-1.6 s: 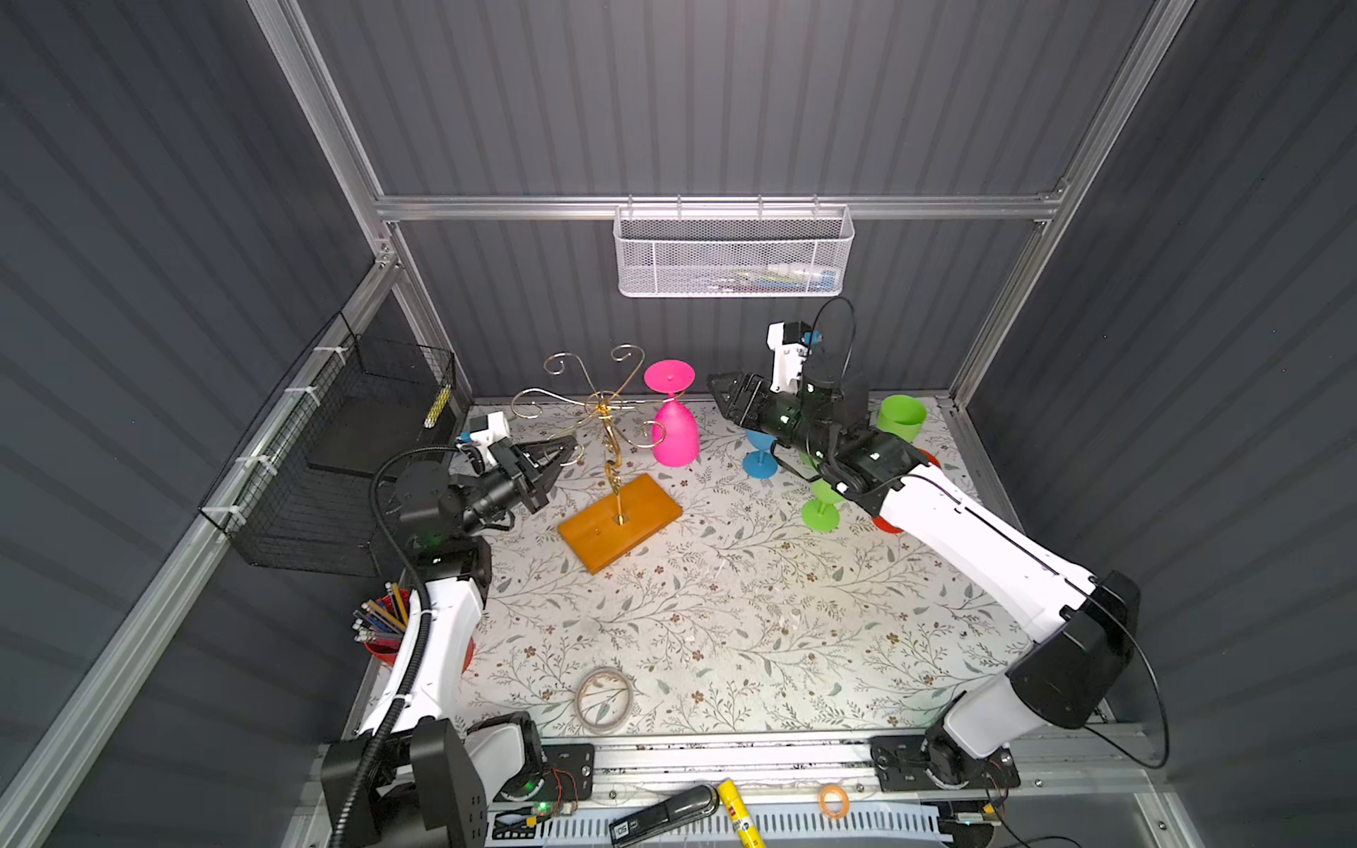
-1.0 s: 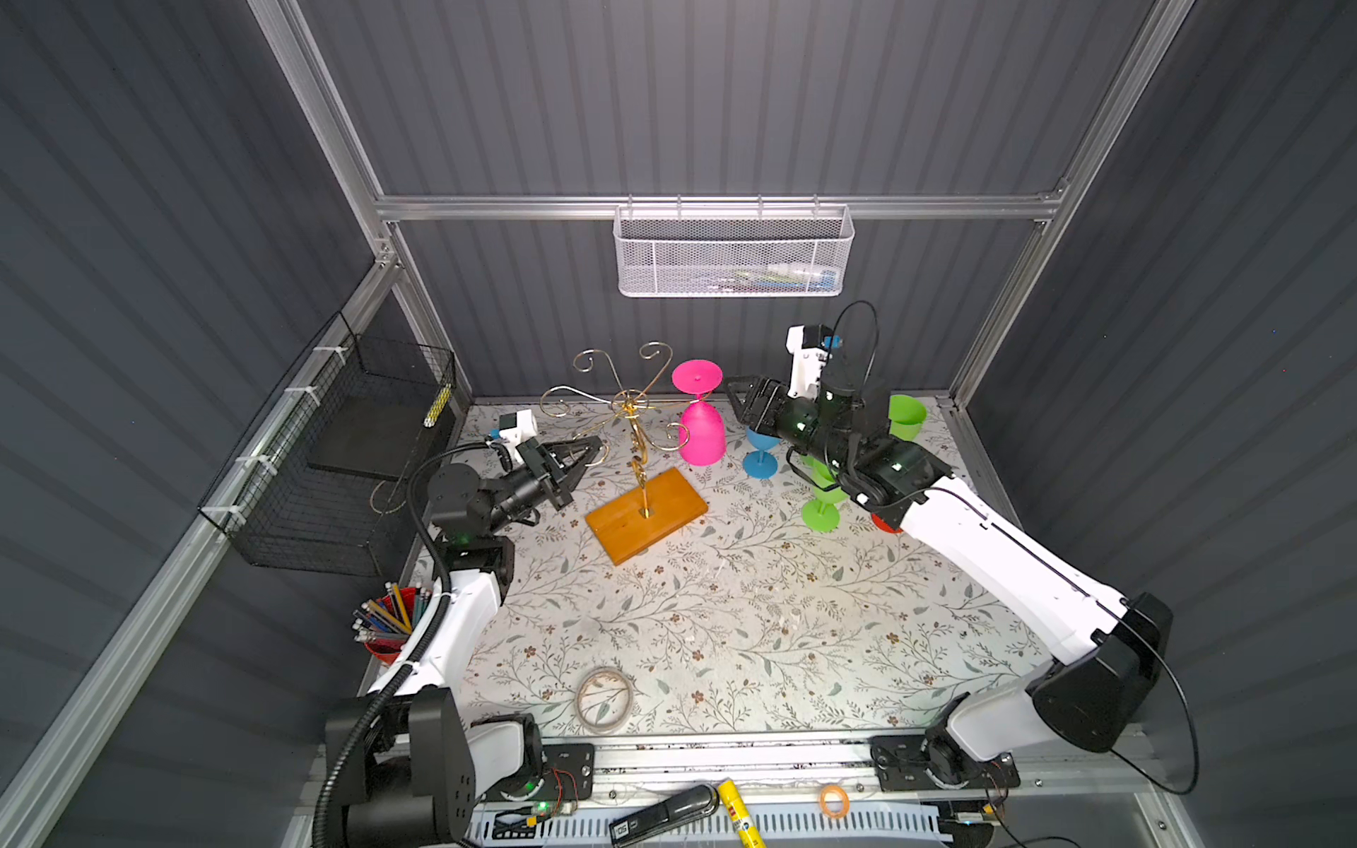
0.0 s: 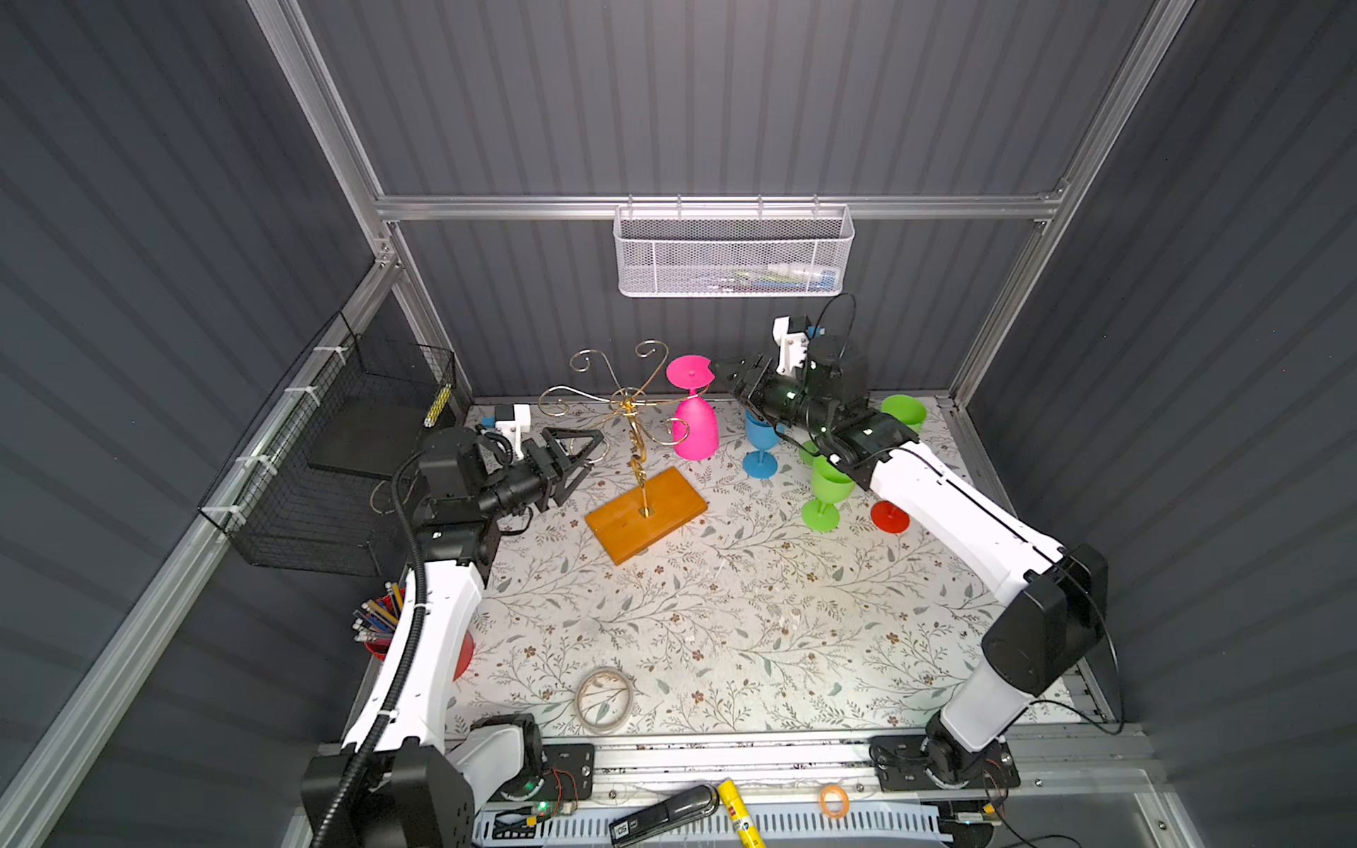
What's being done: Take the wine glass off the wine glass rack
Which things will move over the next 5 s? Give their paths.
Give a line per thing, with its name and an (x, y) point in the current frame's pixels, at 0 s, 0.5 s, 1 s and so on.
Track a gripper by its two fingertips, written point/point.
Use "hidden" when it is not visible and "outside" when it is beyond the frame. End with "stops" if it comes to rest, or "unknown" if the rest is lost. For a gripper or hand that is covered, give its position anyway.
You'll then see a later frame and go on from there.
right gripper: (727, 367)/(734, 392) (724, 364)/(730, 390) (721, 360)/(727, 388) (704, 360)/(713, 386) (700, 351)/(708, 378) (702, 350)/(710, 377) (700, 352)/(708, 377) (700, 363)/(706, 377) (706, 361)/(710, 371) stops

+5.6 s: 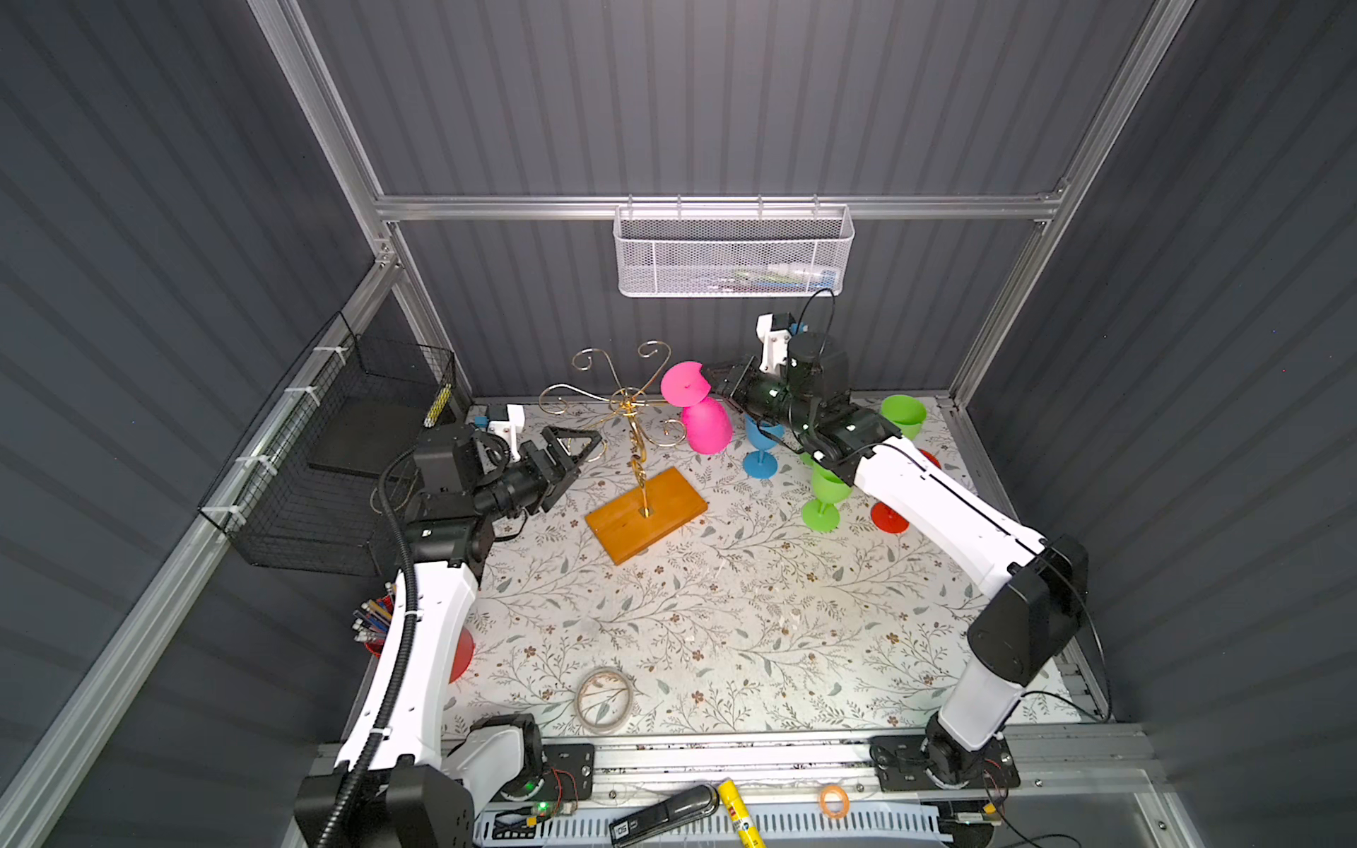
pink wine glass: (700, 409) (685, 399) (706, 379) (729, 393) (755, 431) (775, 469) (752, 504) (721, 520) (687, 528) (659, 531) (651, 522)
left gripper: (600, 435)/(581, 471) (600, 432)/(577, 471) (598, 435)/(573, 473) (593, 443)/(568, 482) (588, 456)/(568, 491) (585, 474)/(569, 507) (597, 526)/(575, 570) (604, 545)/(585, 590) (609, 551)/(597, 595) (615, 558)/(606, 598) (621, 565)/(613, 597)
right gripper: (702, 371)/(704, 379) (687, 356)/(689, 365) (708, 337)/(710, 346) (728, 359)/(730, 368) (746, 413)/(748, 422) (756, 469)/(758, 477) (718, 536)/(722, 544) (685, 568)/(690, 575) (653, 589)/(659, 594) (628, 599)/(634, 603) (619, 590)/(625, 594)

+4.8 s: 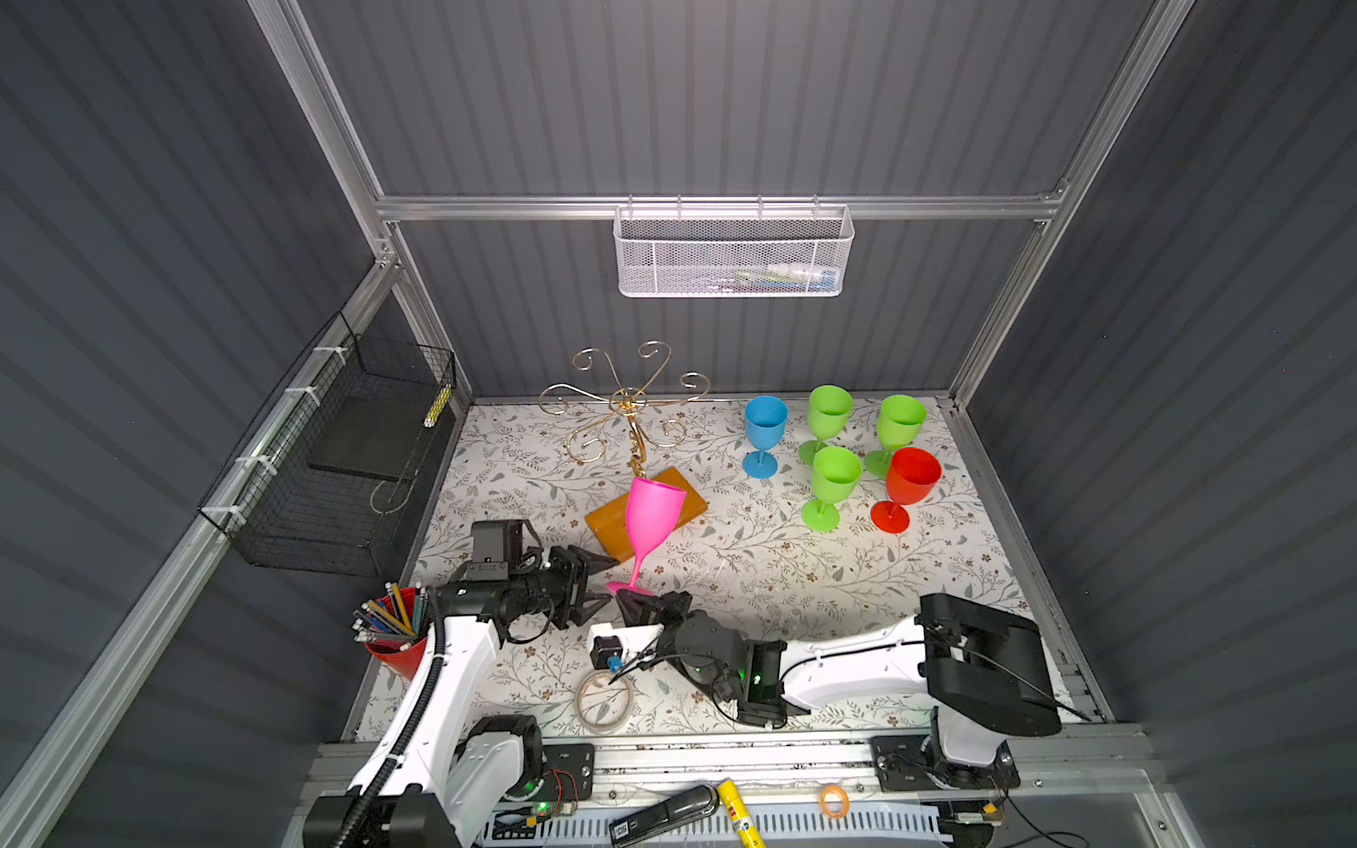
left gripper: (619, 562)/(611, 598) (625, 570)/(617, 596) (627, 570)/(618, 593) (628, 570)/(620, 589) (628, 572)/(623, 585) (628, 575)/(623, 583) (628, 577)/(623, 587) (630, 560)/(625, 570) (634, 552)/(630, 561) stops
right gripper: (619, 591)/(625, 596) (619, 587)/(625, 591) (616, 587)/(622, 591) (614, 587)/(621, 591) (610, 587)/(623, 591) (608, 587)/(630, 591) (611, 608)/(647, 564) (697, 564)/(714, 522) (687, 558)/(710, 522) (672, 555)/(699, 517) (667, 553)/(693, 515)

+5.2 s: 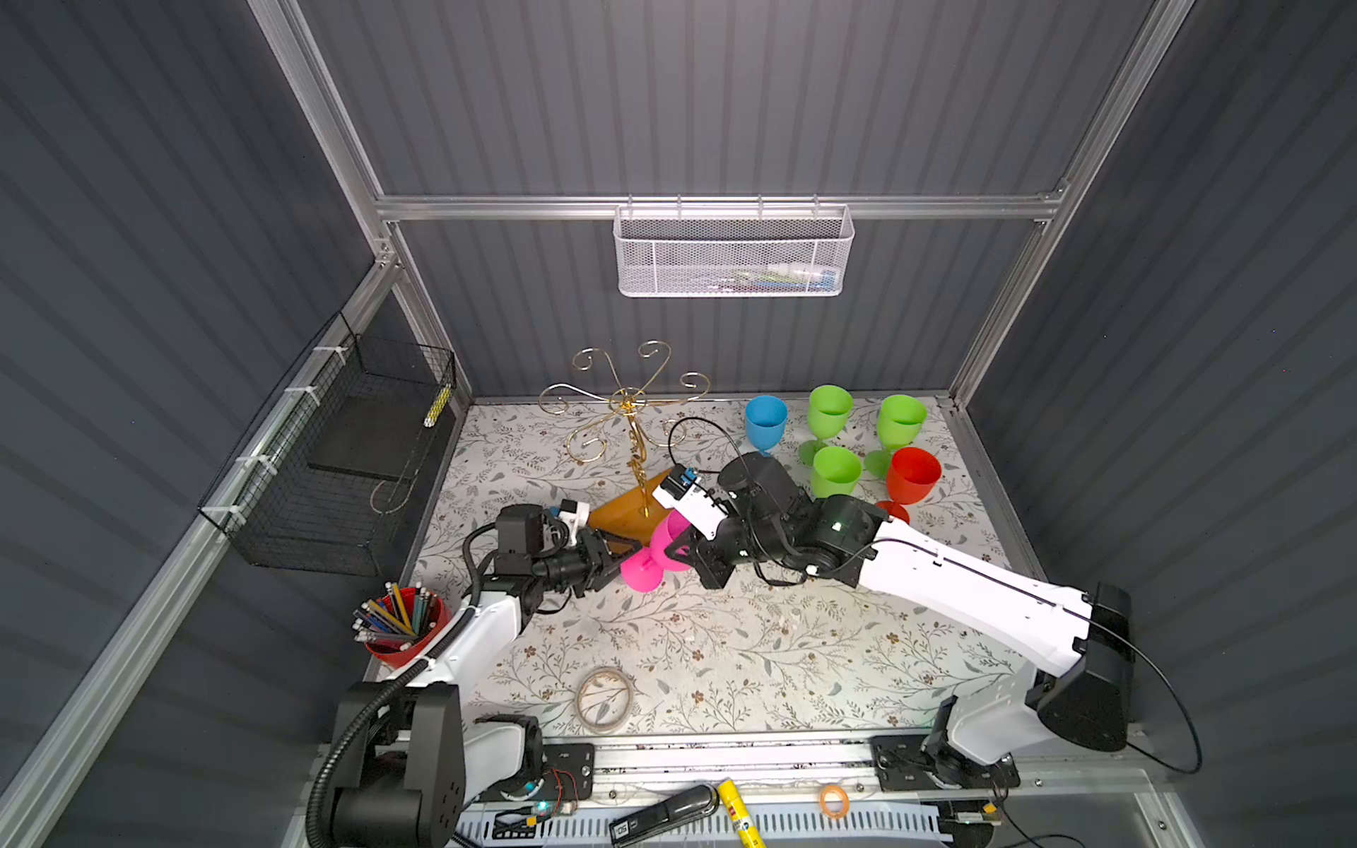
pink wine glass: (674, 536) (721, 528) (750, 511) (760, 495) (770, 481) stops
left gripper: (642, 543)/(623, 568) (642, 530)/(619, 568) (640, 532)/(614, 570) (639, 531)/(614, 569) (638, 530)/(612, 568) (636, 530)/(609, 567) (634, 530)/(606, 566) (604, 509)/(595, 542) (575, 488)/(583, 517) (569, 500)/(579, 532) (572, 512)/(580, 543)
right gripper: (668, 551)/(693, 515) (710, 543)/(734, 509) (735, 522)/(760, 491) (741, 502)/(770, 477) (746, 486)/(778, 464) (740, 488)/(779, 465) (738, 490)/(782, 469) (800, 518)/(826, 488) (863, 547)/(869, 507) (878, 549)/(888, 518) (881, 547)/(893, 515)

